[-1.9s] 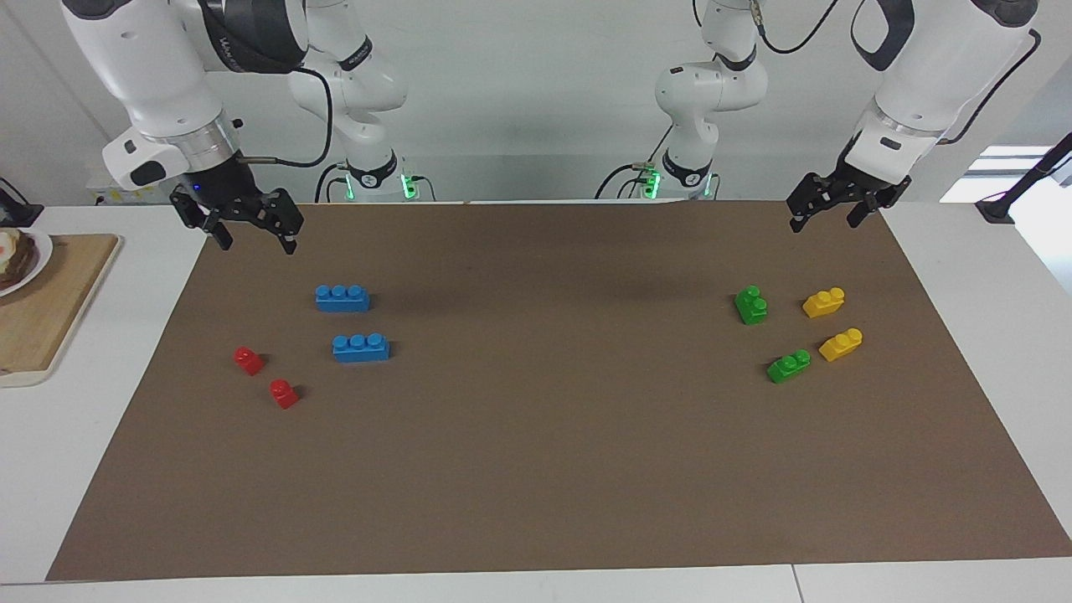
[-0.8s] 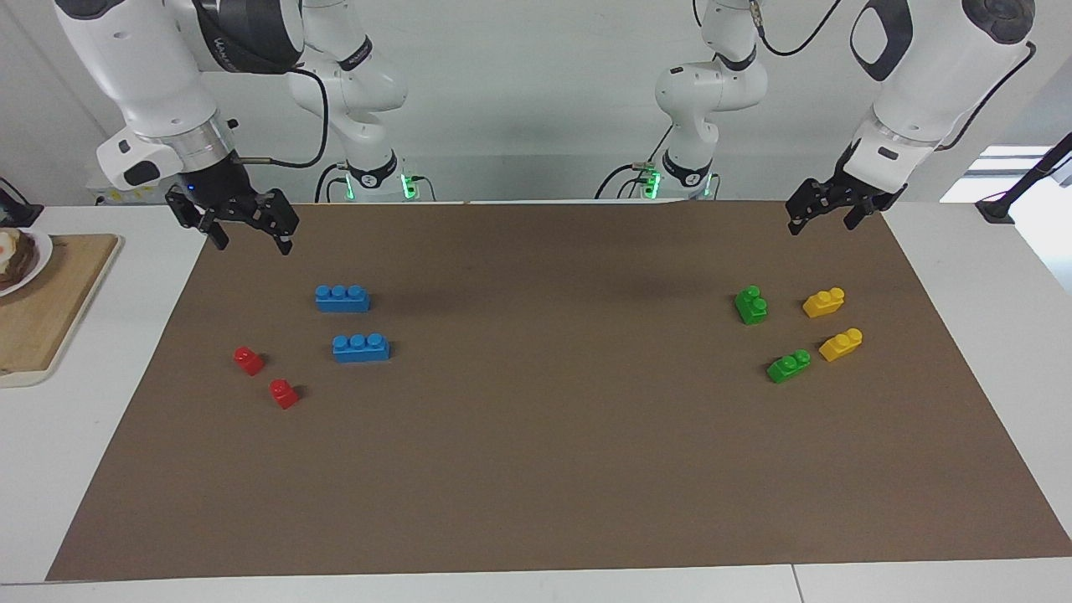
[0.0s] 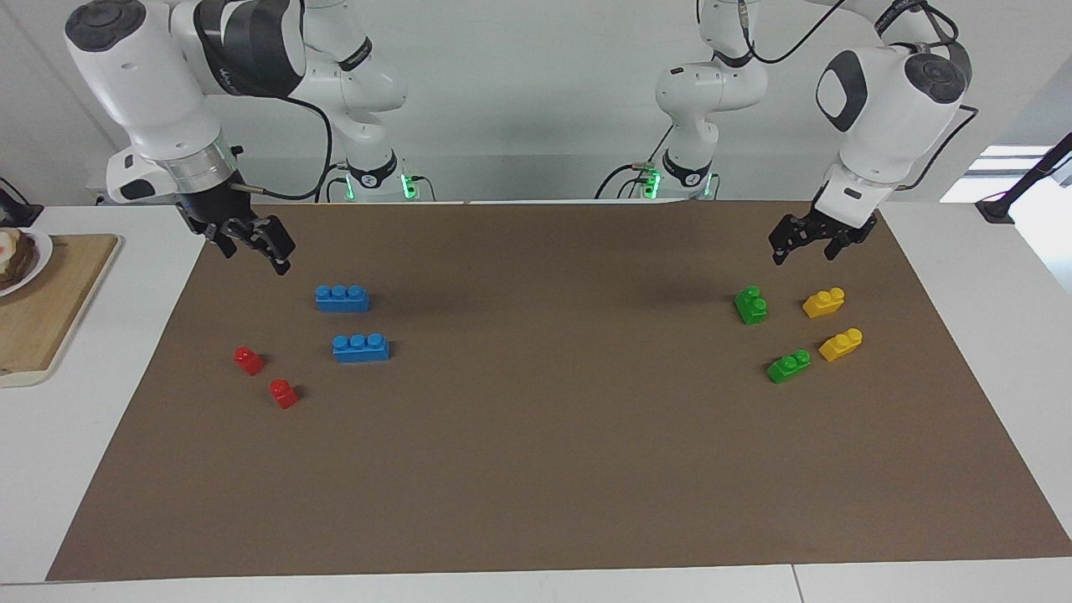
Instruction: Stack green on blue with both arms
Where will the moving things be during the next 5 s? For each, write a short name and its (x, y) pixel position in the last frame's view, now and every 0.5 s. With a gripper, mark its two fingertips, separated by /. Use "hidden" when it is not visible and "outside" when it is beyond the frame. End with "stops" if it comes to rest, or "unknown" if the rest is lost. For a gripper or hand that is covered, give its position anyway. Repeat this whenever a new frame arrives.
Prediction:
small green brick: (750, 305) (750, 305) (750, 305) (750, 305) (750, 305) (751, 305) (753, 307) (761, 308) (754, 306) (734, 305) (714, 304)
robot's left gripper: (781, 260)/(828, 255) (762, 282)/(806, 278) (749, 292)/(791, 287) (742, 301)/(783, 297) (736, 306)/(775, 301) (735, 307)/(767, 302) (743, 308)/(758, 306) (756, 308)/(770, 304) (742, 312)/(752, 302) (727, 314)/(732, 302) (710, 314)/(712, 301)
robot's right gripper: (232, 254)/(282, 270) (267, 263)/(293, 295) (305, 291)/(303, 334) (321, 318)/(314, 361) (342, 323)/(337, 365) (348, 323)/(344, 363) (350, 324)/(347, 364) (348, 331)/(345, 367) (351, 334)/(345, 367) (353, 343)/(349, 362) (350, 352)/(346, 367)

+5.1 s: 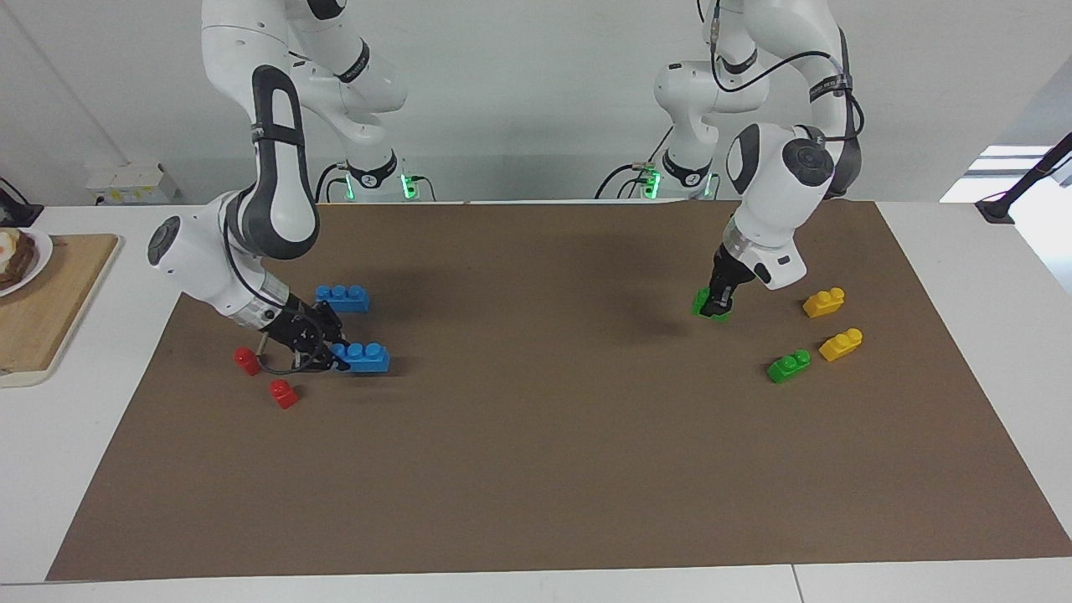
long blue brick: (360, 358) (462, 342) (543, 324) (558, 327) (559, 335) stops
small green brick: (712, 303) (694, 306) (690, 314) (665, 312) (619, 303) (589, 312) (577, 318) (574, 321) stops
robot's left gripper: (707, 314)/(709, 301) (689, 317)/(689, 303) (688, 325)/(687, 312) (671, 325)/(665, 311) (620, 314)/(615, 300) (584, 321)/(582, 308) (572, 329)/(570, 316) (572, 333)/(569, 319) stops
robot's right gripper: (351, 353)/(347, 368) (450, 338)/(449, 353) (533, 319)/(532, 333) (550, 320)/(550, 334) (550, 330)/(549, 344) stops

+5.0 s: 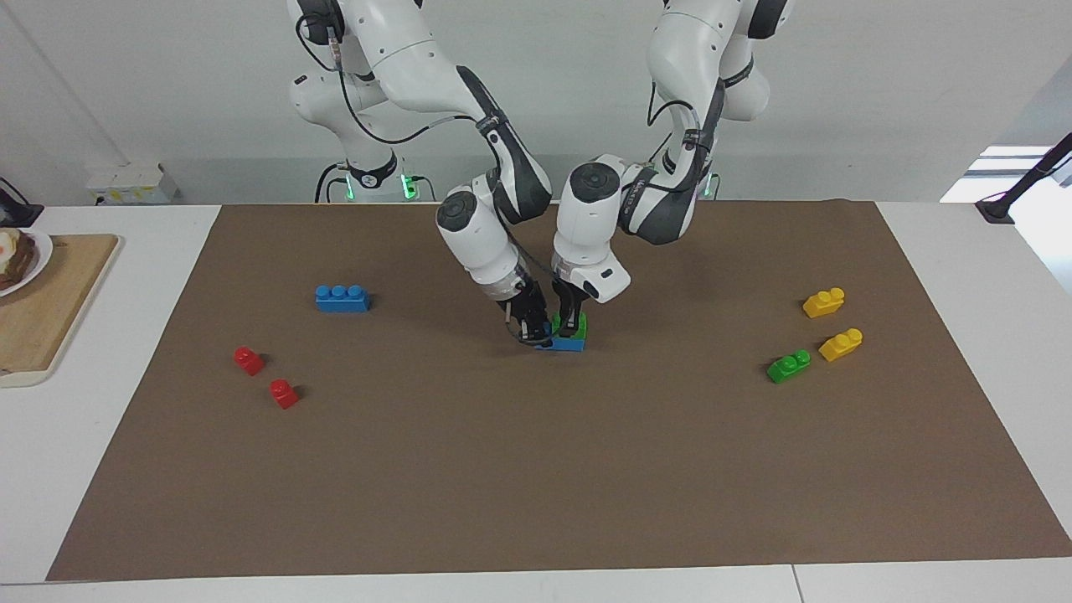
robot's left gripper: (565, 336)/(565, 323) (570, 343)/(571, 317) (607, 346)/(603, 307) (663, 319)/(657, 279) (759, 296)/(756, 255) (801, 274)/(824, 243) (792, 270)/(822, 244) (791, 247)/(837, 234) (798, 249)/(847, 239) stops
robot's right gripper: (549, 332)/(549, 346) (547, 334)/(547, 347) (545, 326)/(542, 356) (545, 325)/(541, 359) (514, 316)/(507, 355) (451, 295)/(461, 333) (339, 270)/(374, 293) (245, 221)/(302, 227) (233, 201)/(292, 206) stops

